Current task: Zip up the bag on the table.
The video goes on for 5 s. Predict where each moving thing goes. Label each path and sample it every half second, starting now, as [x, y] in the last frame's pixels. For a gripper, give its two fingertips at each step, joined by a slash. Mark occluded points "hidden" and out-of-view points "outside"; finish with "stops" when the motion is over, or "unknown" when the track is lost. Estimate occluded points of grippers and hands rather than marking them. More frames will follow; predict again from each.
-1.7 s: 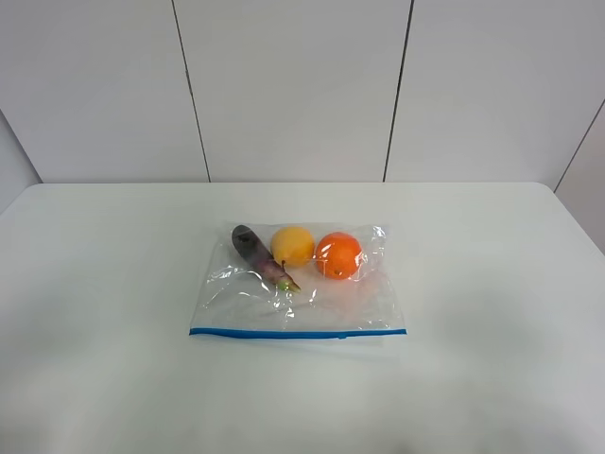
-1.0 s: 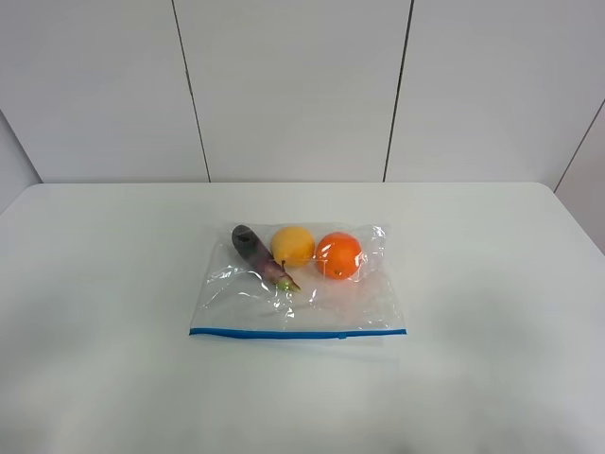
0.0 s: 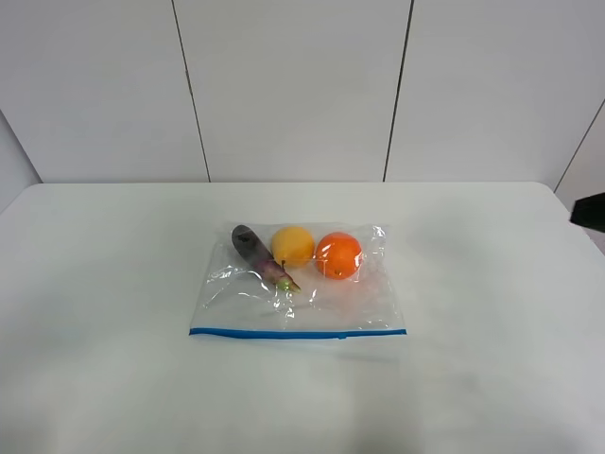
clear zip bag with blue zipper: [298, 283] [298, 283] [298, 283] [298, 283] [298, 283] [298, 283] [298, 283] [297, 283] [296, 282] [294, 280] [290, 272]
right gripper: [570, 218]/[603, 238] [494, 254]/[528, 276] [418, 290]/[454, 313] [396, 296]/[426, 322] [386, 301]/[413, 330] [386, 306]/[412, 336] [378, 320]/[400, 347] [360, 324]/[373, 340] [362, 322]/[370, 335] [361, 321]/[363, 328] [356, 304]/[357, 310]

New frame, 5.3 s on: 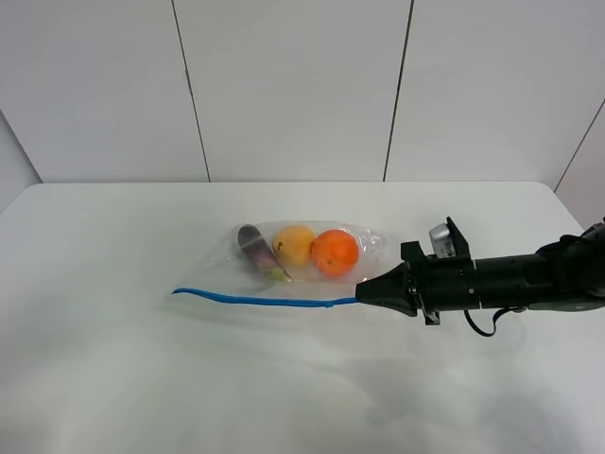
orange: [335, 253] [336, 262] [337, 263] stops
left gripper: outside outside outside outside outside [29, 223]/[26, 205] [135, 250]/[118, 229] [213, 274]/[189, 249] [274, 303]/[253, 278] [330, 308]/[312, 288] [342, 309]/[326, 293]

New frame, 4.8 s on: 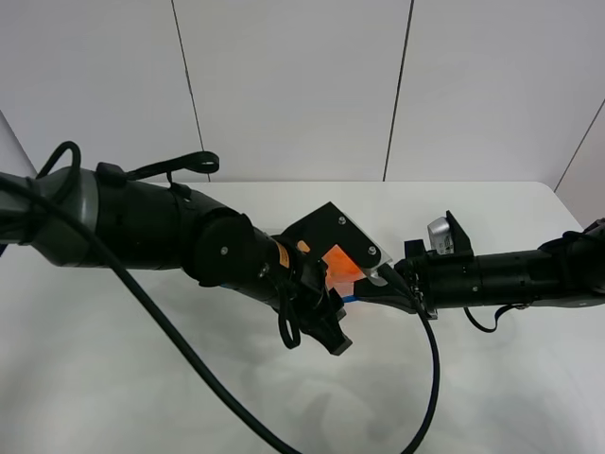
left gripper: [341, 310]/[325, 293] [343, 307]/[328, 293] [343, 303]/[330, 293] [327, 293]/[323, 289] [323, 291]/[320, 288] [309, 290]/[306, 286] [295, 288]/[292, 284] [273, 287]/[270, 282] [240, 280]/[238, 275] [207, 272]/[205, 267] [195, 269]/[192, 264]
right gripper: [354, 288]/[354, 295] [353, 284]/[353, 290] [352, 280]/[353, 287] [351, 276]/[352, 283] [351, 276]/[352, 283] [351, 277]/[352, 284] [351, 278]/[352, 284] stops

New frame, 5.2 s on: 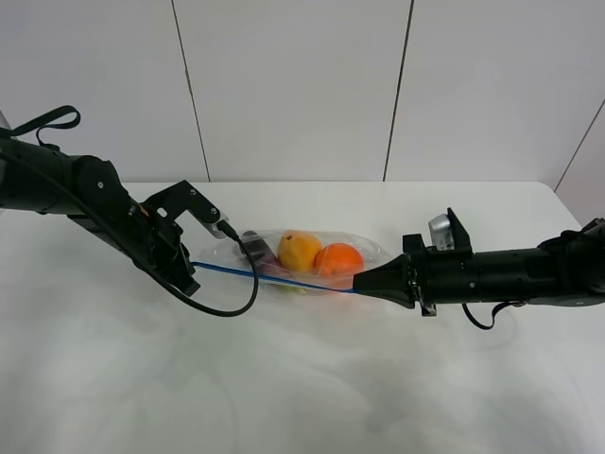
left gripper: [194, 269]/[191, 264] [191, 268]/[188, 263] [190, 269]/[186, 265] [183, 270]/[178, 262] [148, 238]/[135, 206] [61, 224]/[53, 195] [3, 219]/[0, 194] outside outside outside outside

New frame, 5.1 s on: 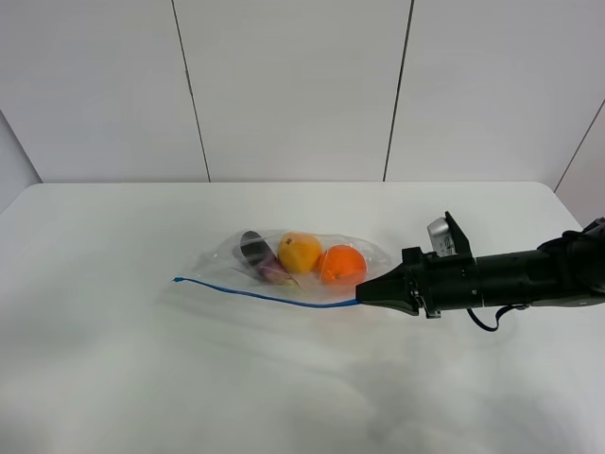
clear zip bag with blue zipper: [288, 269] [288, 269] [288, 269] [288, 270] [288, 270] [288, 270] [288, 270] [289, 272] [290, 277] [298, 288] [311, 301]
purple eggplant: [265, 259] [265, 259] [265, 260] [265, 260] [265, 261] [265, 261] [265, 261] [265, 262] [265, 265] [266, 271] [269, 280]
right gripper: [355, 292]/[356, 299] [356, 293]/[357, 299] [356, 294]/[357, 300] [356, 294]/[357, 301] [356, 294]/[357, 301] [356, 294]/[358, 301] [355, 293]/[361, 303] [353, 292]/[365, 306] [352, 289]/[372, 308] [367, 288]/[392, 301] [396, 285]/[420, 290]

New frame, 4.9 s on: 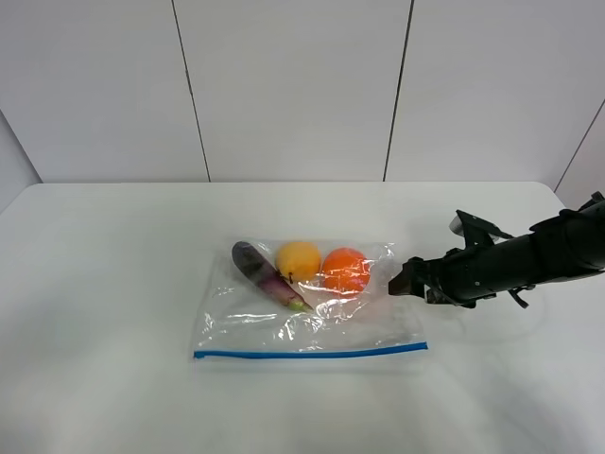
clear zip bag with blue zipper: [308, 300] [322, 309] stops
purple eggplant: [268, 277] [278, 294] stops
right gripper: [389, 288]/[416, 291] [431, 271]/[438, 285] [434, 268]/[441, 280] [437, 264]/[445, 276] [441, 260]/[448, 272] [454, 245]/[460, 257] [467, 230]/[473, 242] [497, 217]/[507, 230] [538, 206]/[557, 221] outside outside

